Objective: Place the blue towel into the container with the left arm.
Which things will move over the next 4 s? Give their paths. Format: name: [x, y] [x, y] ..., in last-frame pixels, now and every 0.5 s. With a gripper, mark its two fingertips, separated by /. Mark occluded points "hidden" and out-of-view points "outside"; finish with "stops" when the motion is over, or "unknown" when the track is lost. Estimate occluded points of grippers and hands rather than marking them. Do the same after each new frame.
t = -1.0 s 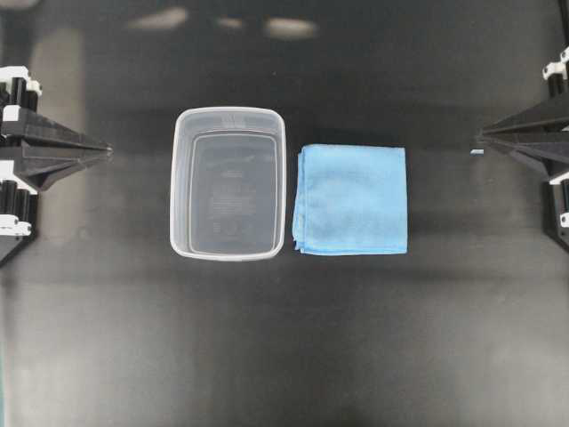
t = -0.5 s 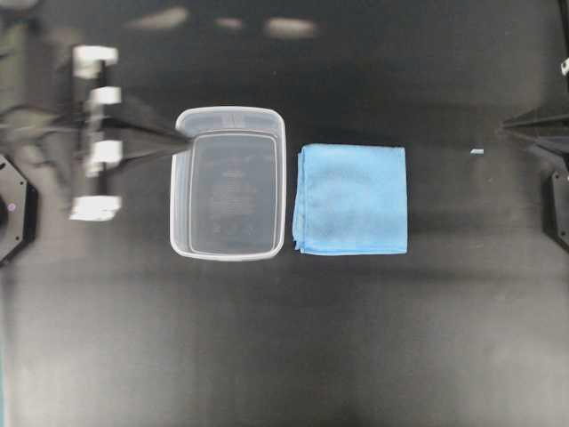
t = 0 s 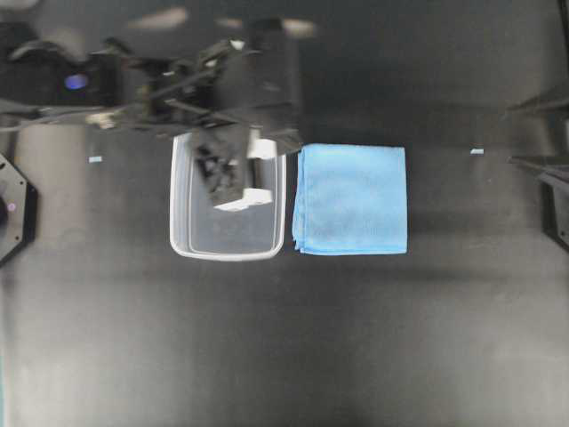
blue towel: [352, 200] [352, 200] [352, 200] [351, 203] [349, 184] [290, 181] [232, 178] [230, 182] [232, 189]
robot's left gripper: [300, 134]/[301, 146] [354, 131]/[355, 194] [361, 162]/[361, 217] [352, 184]/[352, 211] [363, 168]/[363, 178] [252, 157]/[252, 167] [225, 159]/[225, 168] [235, 147]/[235, 180] [227, 126]/[230, 192]
robot's right gripper: [518, 167]/[510, 107] [540, 171]/[528, 92] [540, 171]/[528, 92] [539, 171]/[527, 93] [542, 170]/[530, 92] [546, 169]/[533, 91] [543, 170]/[531, 92] [544, 170]/[532, 92] [550, 169]/[537, 90]

